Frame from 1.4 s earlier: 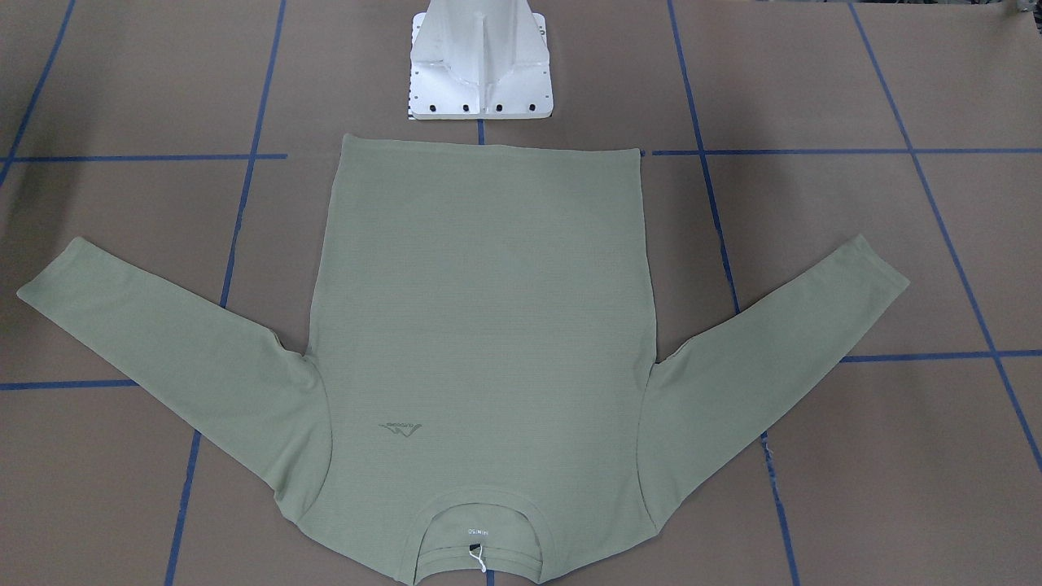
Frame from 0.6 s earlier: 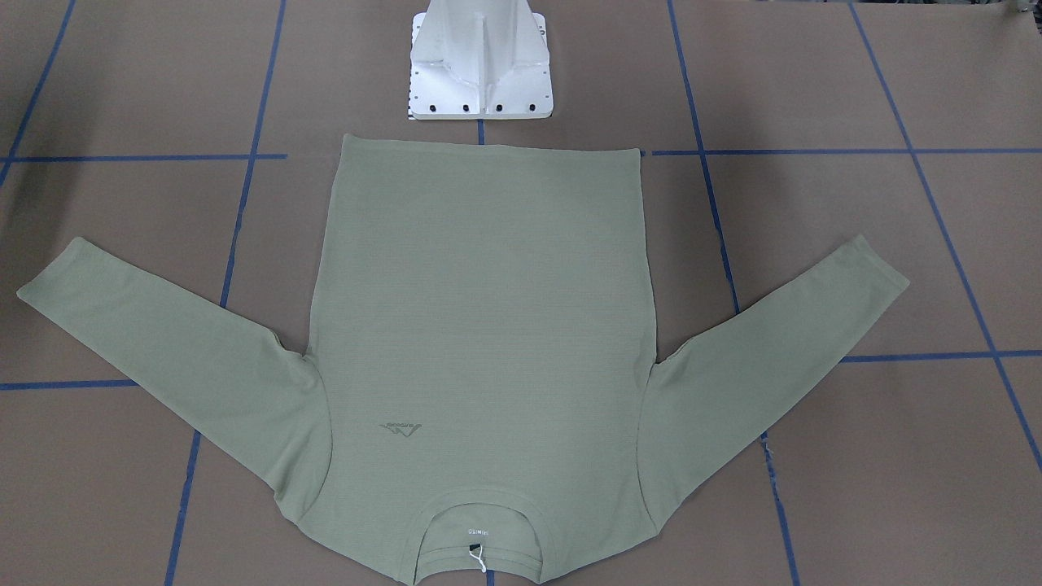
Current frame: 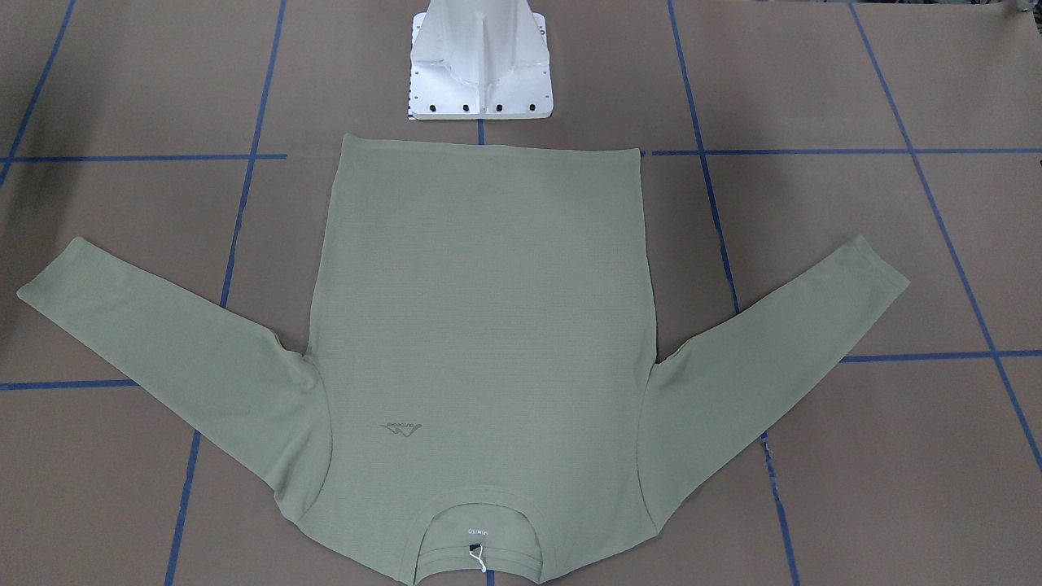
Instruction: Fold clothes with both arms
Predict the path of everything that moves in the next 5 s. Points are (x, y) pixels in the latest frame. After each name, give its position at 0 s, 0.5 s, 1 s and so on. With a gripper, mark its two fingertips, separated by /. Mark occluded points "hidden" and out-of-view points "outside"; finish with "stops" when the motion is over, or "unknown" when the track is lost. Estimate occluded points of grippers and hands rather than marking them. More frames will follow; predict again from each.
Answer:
green long-sleeve shirt: (474, 361) (474, 361) (474, 361) (474, 361) (474, 361) (474, 361) (474, 361) (474, 361) (482, 363) (496, 364) (509, 366)
robot's right gripper: outside outside (17, 235)/outside (26, 251)/outside (37, 291)/outside (47, 295)/(3, 291) (47, 295)/(9, 292) (44, 295)/(14, 292) (39, 292)/(38, 292) (134, 291)/(133, 291) (358, 312)/(357, 311)

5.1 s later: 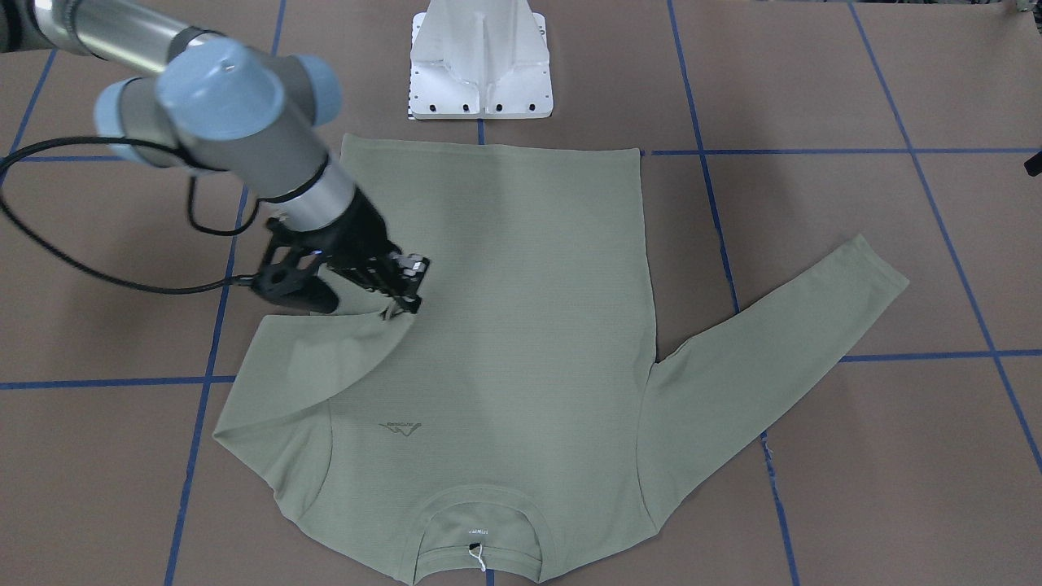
robot's left gripper: outside/(1029, 172) outside/(1029, 173) outside/(1029, 173) outside/(1019, 176) outside/(991, 224) (981, 263)/(935, 250) (941, 271)/(895, 259) (931, 283)/(886, 274) (915, 286)/(876, 278) (889, 286)/(883, 285) (858, 270)/(857, 269)
robot's right gripper: (403, 310)/(402, 310) (594, 300)/(592, 300) (639, 312)/(635, 312) (674, 313)/(629, 309) (586, 317)/(525, 305) (387, 296)/(336, 287) (263, 293)/(214, 287) (237, 294)/(188, 287) (236, 294)/(187, 287) (236, 295)/(188, 288) (228, 295)/(180, 288)

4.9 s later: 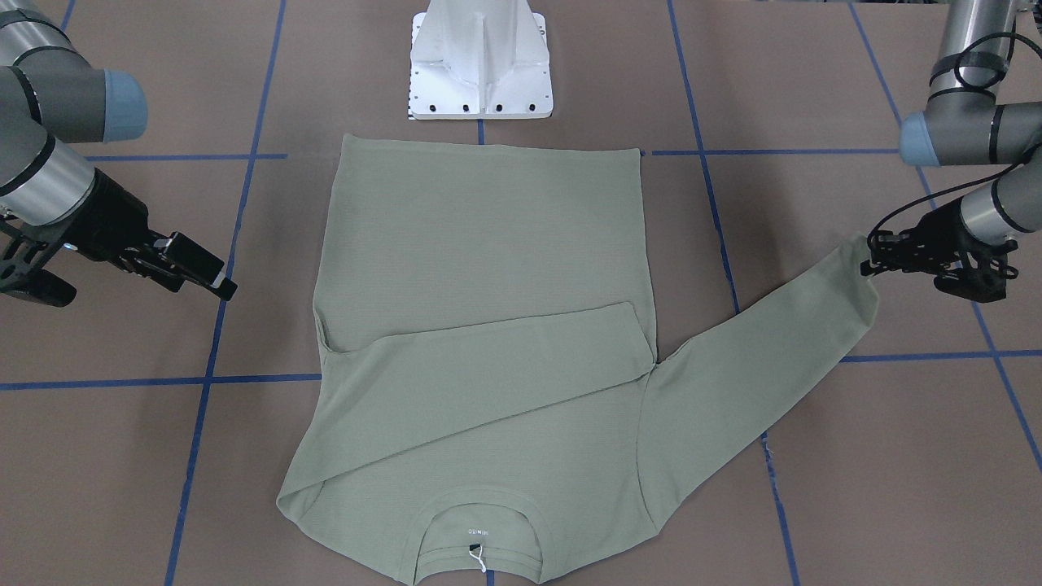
green long-sleeve shirt: (524, 363) (507, 365) (490, 367) (484, 367) stops
robot's left gripper: (863, 273)/(862, 272) (758, 256)/(757, 255) (515, 256)/(514, 255) (339, 296)/(338, 296) (330, 299)/(295, 298) (407, 247)/(347, 238) (525, 231)/(471, 217) (571, 218)/(520, 202) stops
robot's right gripper: (231, 295)/(183, 287) (145, 296)/(100, 288) (58, 278)/(12, 273) (38, 280)/outside (39, 280)/outside (121, 261)/(76, 255) (292, 211)/(251, 201) (373, 155)/(336, 142) (373, 140)/(341, 123) (368, 147)/(339, 131) (358, 148)/(343, 139)

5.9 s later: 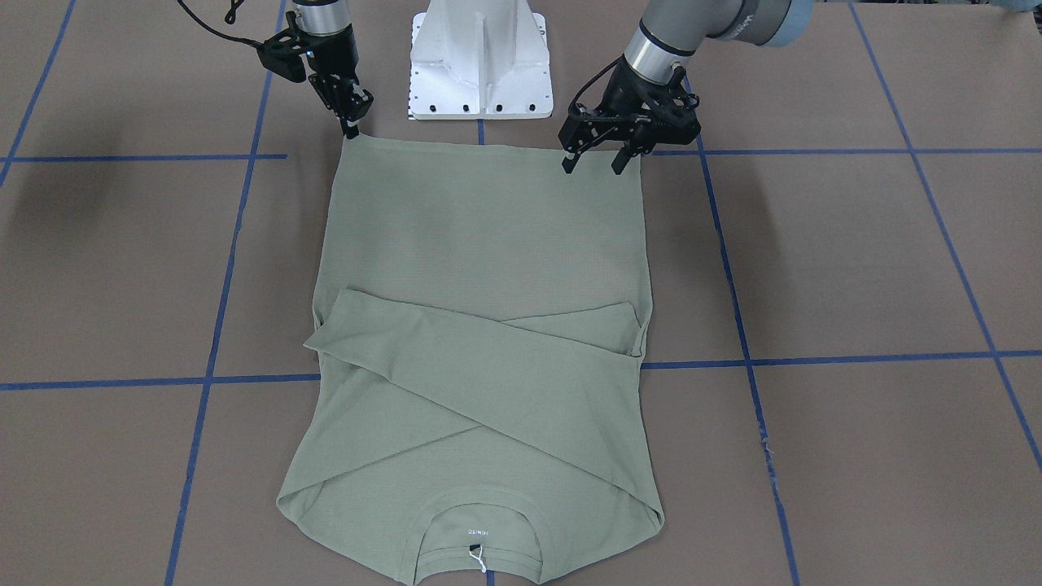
green long-sleeve shirt: (480, 366) (480, 366) (480, 366) (480, 366) (480, 366) (480, 366) (480, 359) (479, 344) (482, 322) (485, 338) (487, 357)
robot's left gripper: (611, 175)/(566, 173) (645, 153)/(605, 160) (641, 143)/(604, 153) (642, 147)/(608, 156) (643, 152)/(612, 161) (635, 158)/(623, 162) (628, 151)/(627, 151) (620, 105)/(619, 105) (604, 75)/(603, 76) (618, 116)/(617, 116) (641, 236)/(640, 236)
robot's right gripper: (354, 138)/(353, 138) (353, 140)/(352, 139) (352, 138)/(351, 138) (352, 138)/(350, 138) (351, 139)/(350, 138) (351, 139)/(350, 138) (350, 136)/(349, 136) (340, 123)/(339, 122) (333, 104)/(332, 103) (347, 156)/(346, 155) (320, 289)/(319, 288)

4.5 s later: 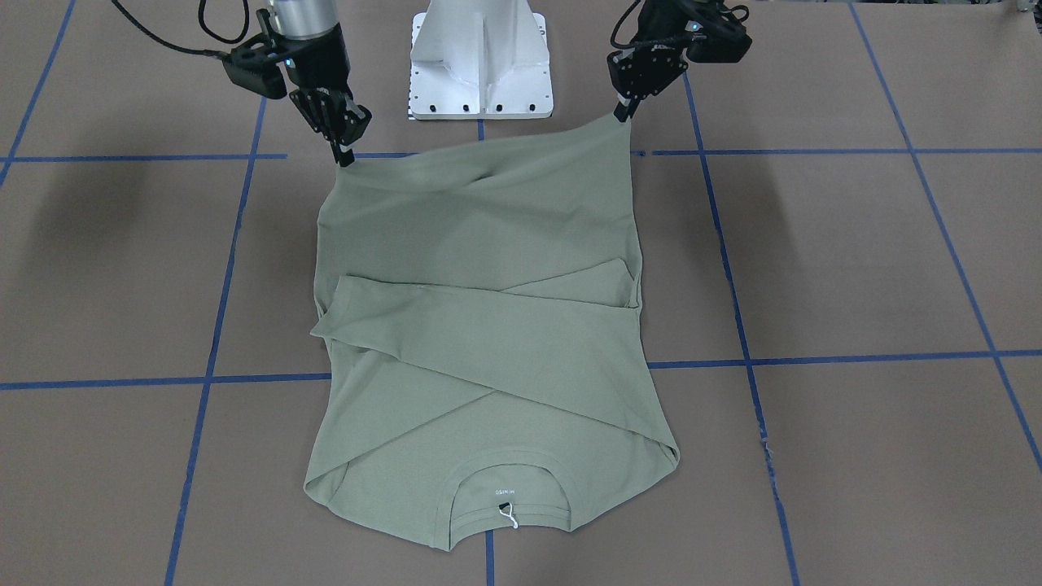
green long-sleeve shirt: (485, 339) (487, 357) (489, 376) (491, 395) stops
robot's left gripper: (619, 121)/(618, 121) (642, 242)/(641, 242) (672, 357)/(671, 358) (694, 405)/(692, 405) (699, 416)/(698, 416) (695, 425)/(692, 426) (709, 416)/(674, 425) (717, 385)/(674, 390) (724, 378)/(680, 382) stops
robot's right gripper: (347, 162)/(346, 161) (320, 295)/(318, 294) (312, 418)/(310, 416) (310, 467)/(308, 465) (309, 475)/(308, 474) (308, 476)/(307, 475) (327, 475)/(298, 453) (328, 359)/(298, 337) (342, 306)/(314, 286) (333, 319)/(307, 299) (321, 323)/(304, 310)

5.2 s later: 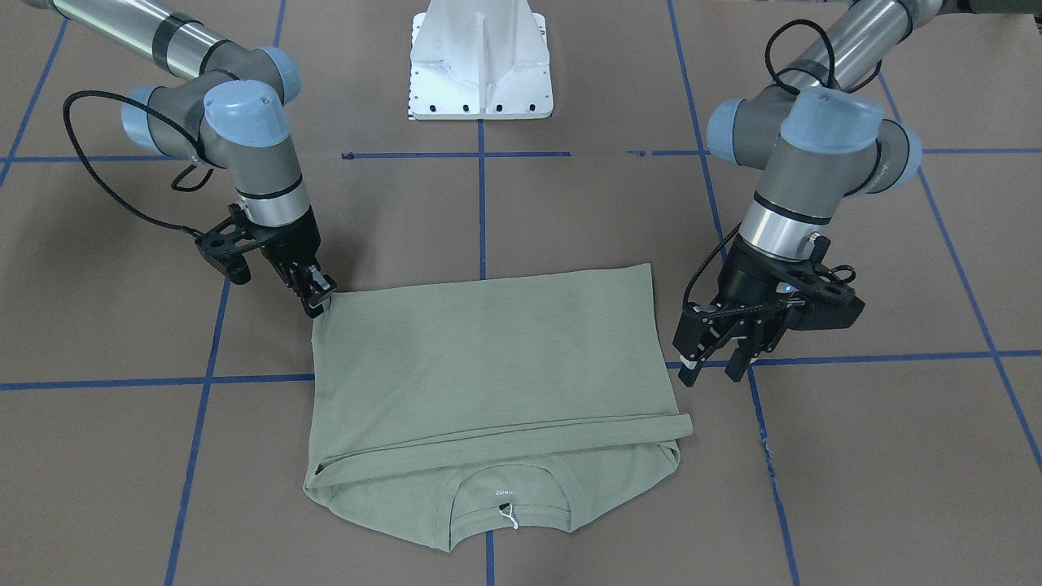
green long-sleeve shirt: (492, 399) (457, 365) (423, 331) (391, 272) (384, 251) (383, 247) (383, 247) (383, 247) (384, 249) (414, 273) (446, 300)
robot's left gripper: (730, 379)/(686, 384) (727, 378)/(683, 382) (696, 349)/(653, 348) (631, 270)/(591, 264) (588, 227)/(555, 228) (582, 212)/(552, 218) (579, 218)/(550, 225) (569, 221)/(545, 228) (555, 238)/(551, 239) (594, 292)/(594, 292) (606, 444)/(606, 444)
robot's right gripper: (318, 317)/(312, 313) (311, 291)/(311, 291) (294, 181)/(294, 181) (303, 108)/(303, 108) (325, 66)/(318, 63) (320, 110)/(285, 90) (317, 161)/(278, 145) stops

